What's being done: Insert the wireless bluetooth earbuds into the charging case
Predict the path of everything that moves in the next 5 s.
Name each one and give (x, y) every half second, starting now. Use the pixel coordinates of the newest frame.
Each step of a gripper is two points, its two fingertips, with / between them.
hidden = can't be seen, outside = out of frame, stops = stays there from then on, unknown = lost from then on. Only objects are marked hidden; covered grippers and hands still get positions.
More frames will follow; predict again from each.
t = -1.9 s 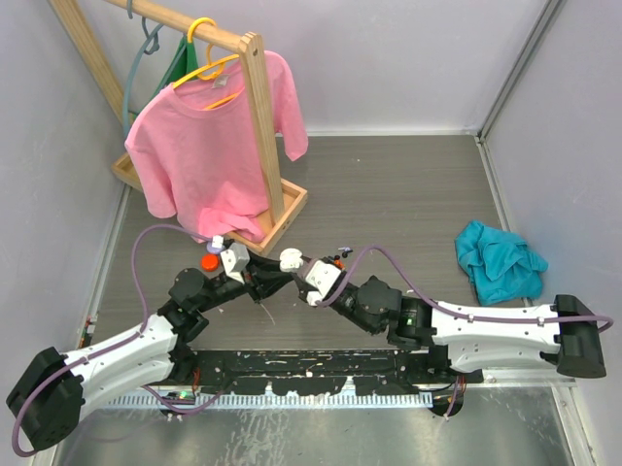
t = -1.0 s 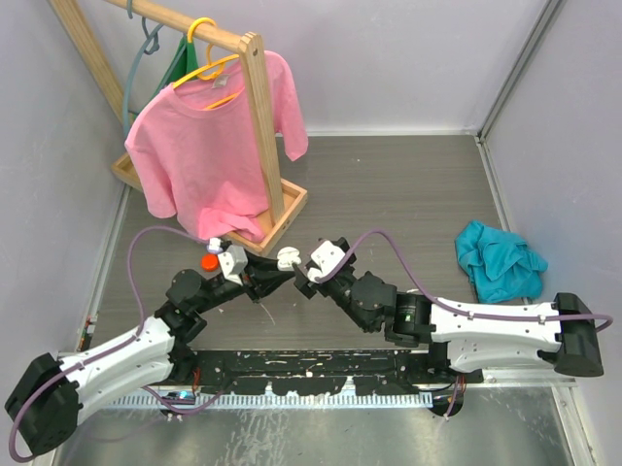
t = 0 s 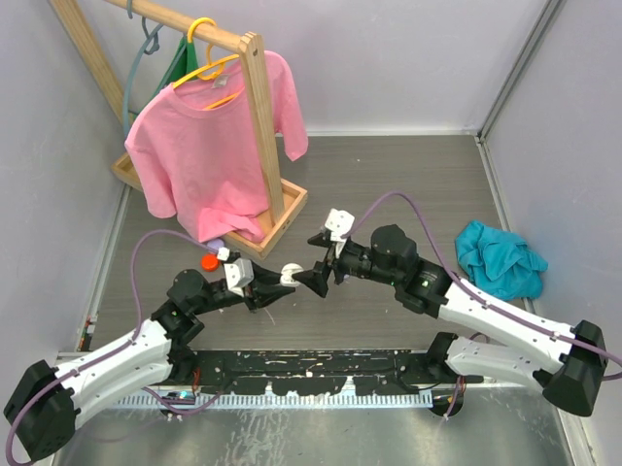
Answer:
white charging case: (291, 275) (295, 276) (295, 275) (292, 279) (291, 284) (300, 289) (301, 300) stops
robot's left gripper: (292, 279)/(294, 286) (295, 281)/(296, 288) (295, 280)/(298, 285) (289, 281)/(293, 283) (291, 293)/(296, 291) (303, 303)/(308, 300) (283, 309)/(302, 301) (230, 292)/(252, 281) (216, 277)/(239, 270) (219, 267)/(239, 260) (222, 266)/(237, 260)
robot's right gripper: (293, 275)/(308, 242) (288, 295)/(293, 266) (296, 289)/(303, 260) (315, 267)/(336, 246) (334, 257)/(360, 243) (337, 252)/(364, 241) stops

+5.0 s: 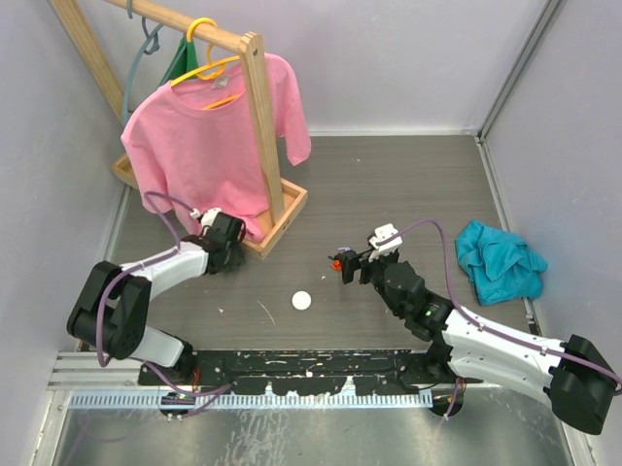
black charging case: hidden hidden hidden (288, 262) (292, 260) (294, 260) (307, 254) (307, 261) (305, 266) stops
robot's left gripper: (222, 266)/(238, 261) (232, 277)/(248, 272) (252, 263)/(267, 263) (278, 257)/(293, 267) (290, 254)/(302, 268) (293, 254)/(304, 269) (291, 253)/(304, 277) (295, 256)/(302, 276) (308, 263)/(309, 275) (309, 268)/(310, 275) (302, 266)/(303, 273)
robot's right gripper: (339, 254)/(368, 243) (329, 264)/(355, 249) (307, 259)/(332, 243) (295, 249)/(316, 237) (290, 261)/(303, 253) (296, 258)/(302, 255) (307, 252)/(312, 247) (308, 259)/(310, 252) (305, 267)/(306, 259) (305, 269)/(305, 260) (305, 267)/(306, 253)

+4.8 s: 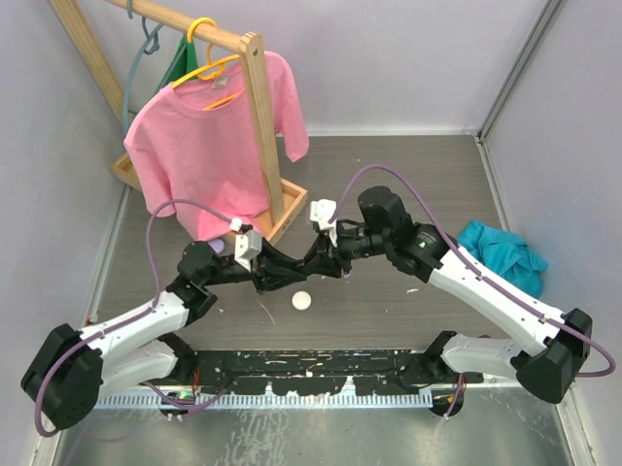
black charging case: (303, 267) (298, 266) (294, 265) (289, 263) (289, 262) (290, 263) (291, 265) stops
robot's left gripper: (305, 267)/(306, 274) (300, 267)/(301, 275) (296, 271)/(297, 278) (289, 267)/(292, 274) (289, 266)/(292, 273) (290, 267)/(293, 274) (290, 270)/(294, 276) stops
robot's right gripper: (304, 268)/(305, 257) (305, 259)/(308, 245) (308, 244)/(318, 227) (328, 243)/(341, 235) (335, 251)/(347, 245) (340, 255)/(350, 251) (338, 257)/(349, 252) (337, 259)/(347, 254) (336, 253)/(349, 247) (337, 248)/(350, 243) (346, 249)/(358, 244)

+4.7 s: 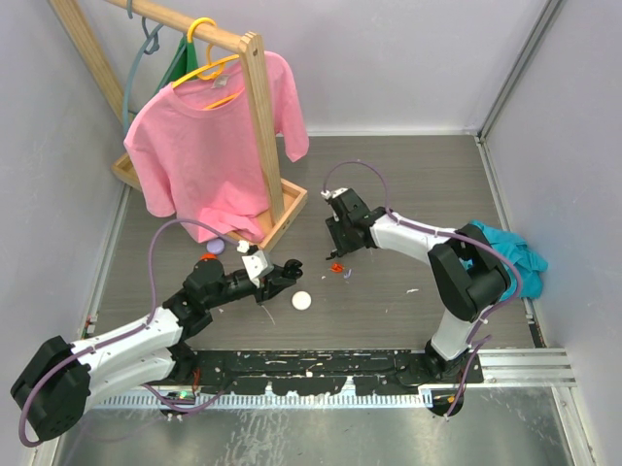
black charging case: (293, 269) (293, 270) (293, 270) (294, 271) (294, 271) (294, 271) (292, 268) (291, 264) (289, 258) (287, 253) (284, 251)
robot's left gripper: (292, 273)/(295, 279) (292, 274)/(295, 280) (292, 274)/(295, 281) (292, 275)/(295, 281) (292, 275)/(295, 281) (293, 275)/(295, 281) (293, 275)/(295, 282) (291, 268)/(294, 275) (289, 259)/(293, 265) stops
robot's right gripper: (343, 249)/(355, 243) (345, 252)/(357, 247) (342, 249)/(345, 248) (335, 253)/(340, 250) (336, 255)/(342, 251) (339, 256)/(345, 253) (341, 256)/(346, 253) (338, 243)/(343, 240) (320, 225)/(326, 223) (298, 239)/(303, 236) (282, 246)/(287, 241)

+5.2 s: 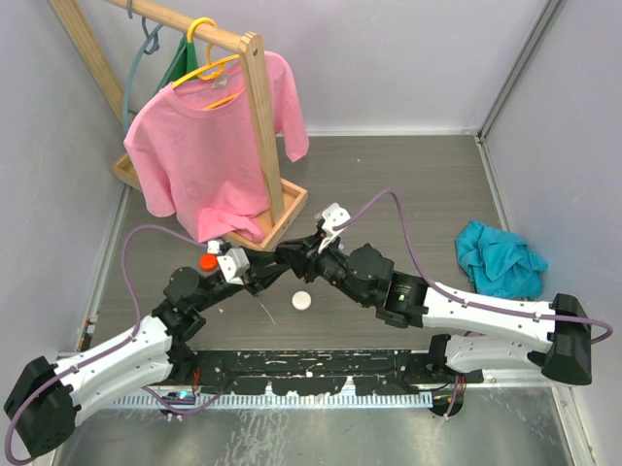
black charging case: (284, 251) (283, 250) (283, 249) (281, 247) (280, 250) (272, 249) (268, 249) (268, 250) stops
robot's left gripper: (288, 254)/(292, 261) (287, 254)/(291, 261) (286, 251)/(290, 258) (285, 250)/(289, 257) (283, 254)/(288, 260) (271, 250)/(276, 255) (268, 252)/(274, 257) stops
robot's right gripper: (279, 247)/(285, 242) (277, 247)/(282, 243) (276, 250)/(282, 246) (275, 253)/(283, 246) (277, 254)/(294, 241) (311, 231)/(331, 223) (325, 243)/(340, 240) (328, 254)/(338, 251) (325, 255)/(334, 253) (326, 251)/(335, 249) (326, 249)/(336, 245)

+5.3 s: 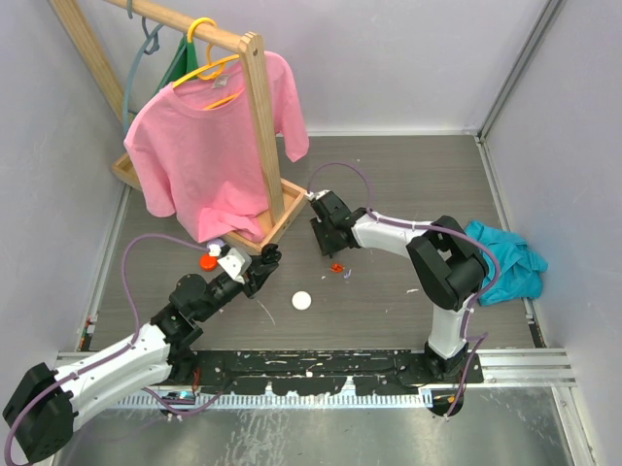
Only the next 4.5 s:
black charging case: (271, 253) (271, 253) (271, 253) (273, 252) (276, 249) (278, 247) (279, 247) (279, 247) (282, 253) (292, 264)
robot's left gripper: (271, 257)/(276, 262) (272, 257)/(276, 262) (272, 257)/(277, 262) (274, 255)/(279, 260) (277, 249)/(282, 255) (281, 250)/(285, 256) (283, 251)/(287, 257) (282, 250)/(287, 257) (284, 254)/(288, 261) (294, 269)/(297, 277)
robot's right gripper: (325, 250)/(334, 246) (328, 252)/(335, 249) (331, 250)/(337, 248) (323, 227)/(329, 224) (305, 233)/(310, 229) (285, 242)/(291, 237) (282, 242)/(287, 238) (278, 247)/(286, 240) (279, 259)/(299, 237) (293, 268)/(305, 240)

